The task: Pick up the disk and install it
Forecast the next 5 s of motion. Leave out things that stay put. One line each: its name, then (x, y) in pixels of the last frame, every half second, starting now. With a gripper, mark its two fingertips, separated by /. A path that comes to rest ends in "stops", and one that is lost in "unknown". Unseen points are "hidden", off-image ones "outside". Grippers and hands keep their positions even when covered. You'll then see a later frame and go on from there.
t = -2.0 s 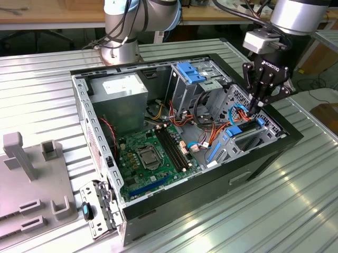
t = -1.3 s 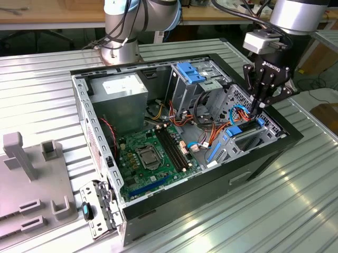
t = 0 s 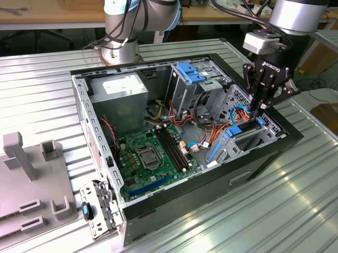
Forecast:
gripper: (255, 110)/(259, 113) (254, 111)/(259, 114) (255, 113)/(258, 115) (256, 114)/(258, 115) (255, 114)/(256, 115) (253, 114)/(255, 115) (253, 114)/(255, 116) (251, 114)/(253, 115) (247, 109)/(248, 111) (248, 110)/(250, 112) (251, 118)/(253, 119)

